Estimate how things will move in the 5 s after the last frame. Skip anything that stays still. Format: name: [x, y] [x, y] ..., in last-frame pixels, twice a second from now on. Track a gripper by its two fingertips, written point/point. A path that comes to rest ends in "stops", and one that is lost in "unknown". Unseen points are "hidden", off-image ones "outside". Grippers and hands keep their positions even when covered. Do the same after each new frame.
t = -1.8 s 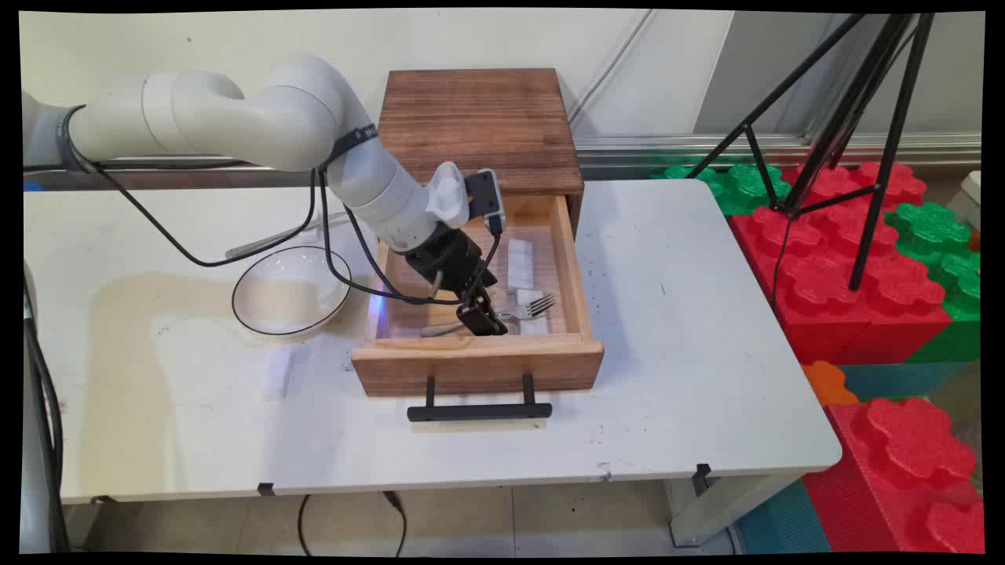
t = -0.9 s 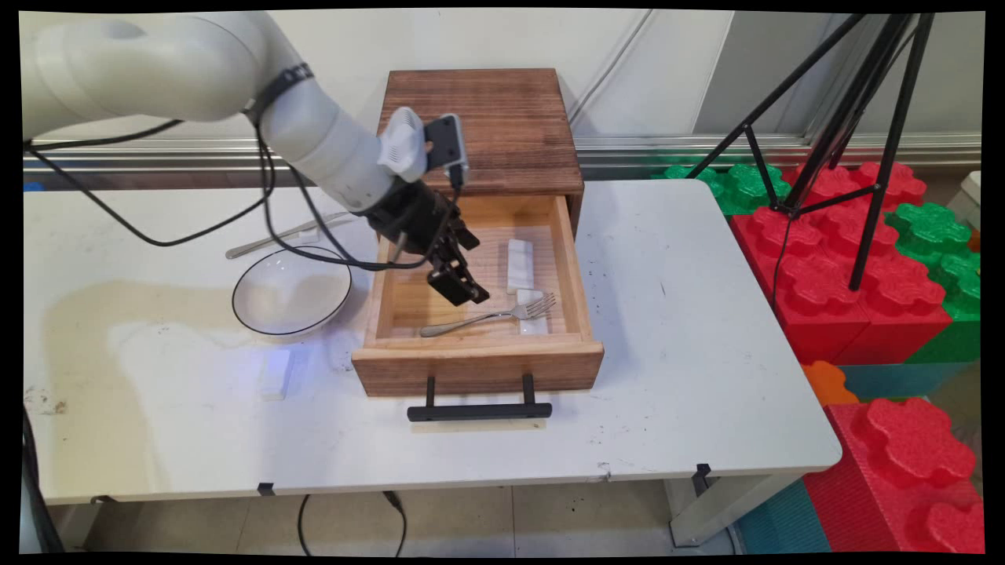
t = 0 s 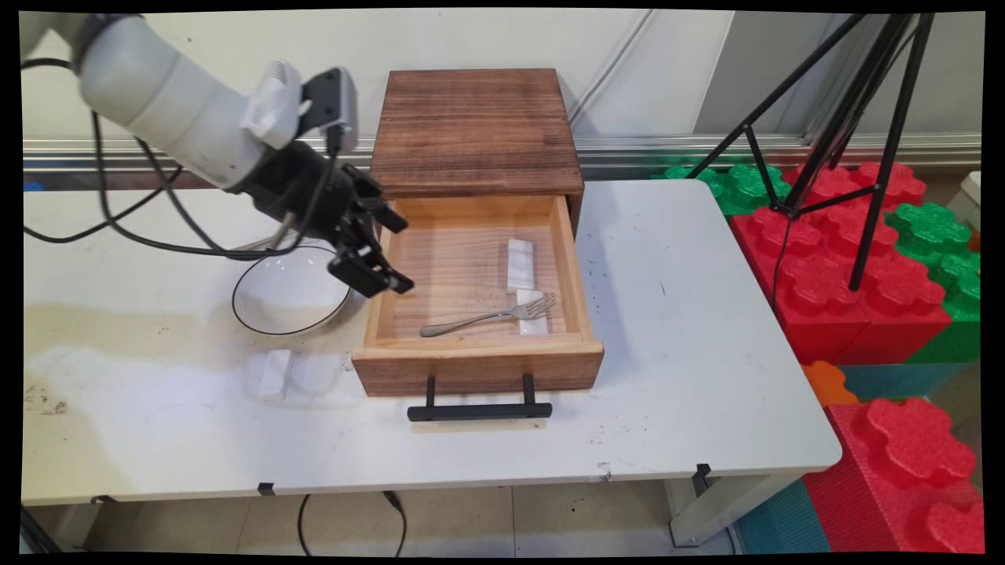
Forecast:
black robot gripper: [410, 286]/[404, 224] [345, 261]/[337, 204] [304, 256]/[292, 202] [280, 250]/[265, 199] [281, 244]/[262, 198] [283, 243]/[263, 200] [281, 242]/[261, 200] [279, 241]/[260, 201] [278, 241]/[260, 202] [278, 243]/[261, 206] [278, 248]/[263, 212]

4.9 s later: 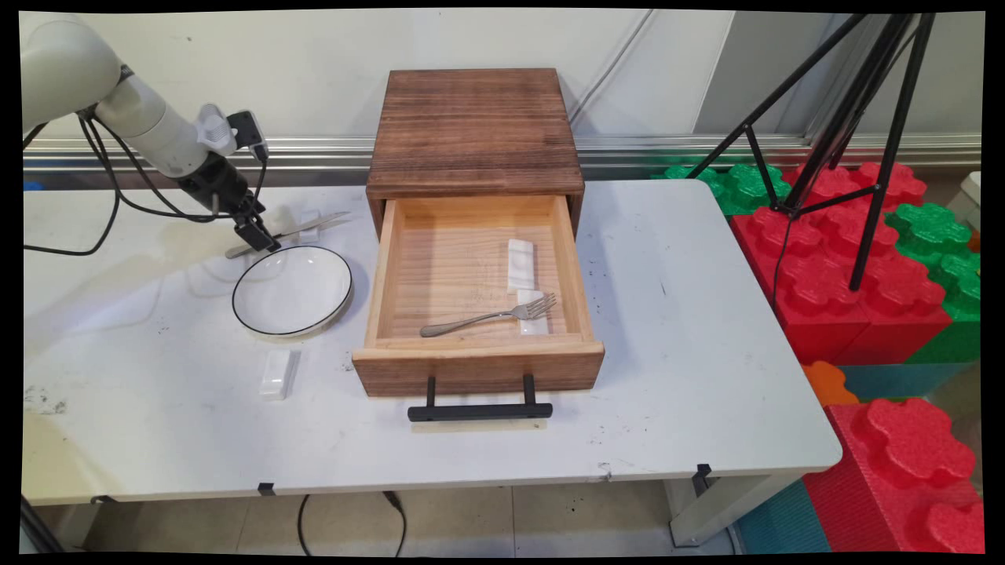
silver table knife: [286, 234] [286, 233] [286, 233] [286, 233] [285, 232] [283, 224] [281, 204] [272, 183] [301, 176] [340, 172] [387, 174]
black robot gripper: [278, 248]/[262, 210] [279, 245]/[267, 220] [279, 243]/[273, 230] [279, 243]/[275, 235] [279, 241]/[275, 233] [278, 234]/[274, 225] [277, 214]/[272, 204] [265, 195]/[261, 184] [292, 189]/[289, 178] [328, 187]/[326, 175] [376, 189]/[374, 176]

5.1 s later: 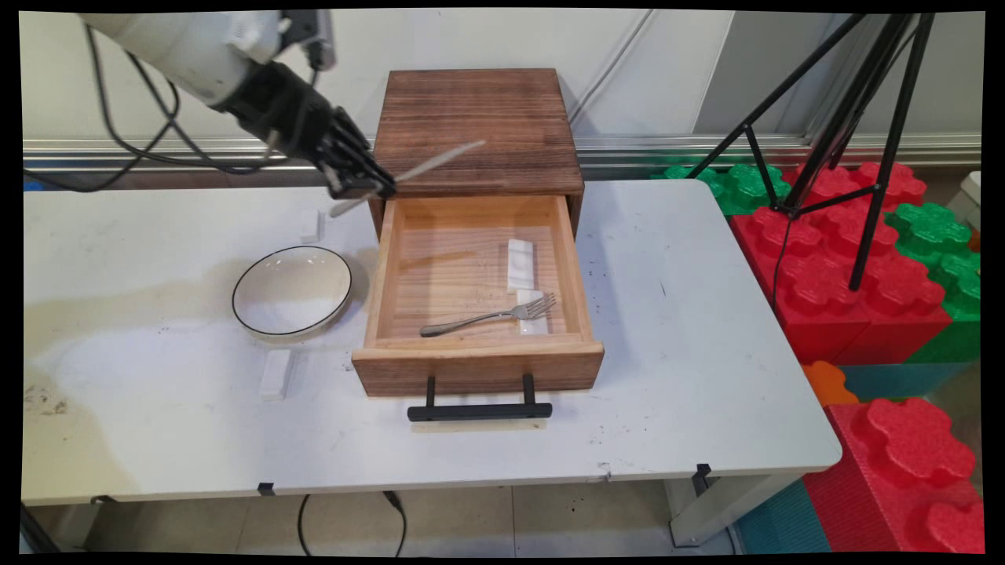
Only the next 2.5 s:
silver table knife: [404, 177] [456, 195] [480, 209] [492, 224] [492, 237] [493, 250]
black robot gripper: [393, 191]/[391, 179] [443, 211]/[441, 199] [468, 223]/[466, 212] [480, 237]/[479, 225] [481, 250]/[478, 239] [482, 261]/[479, 250]

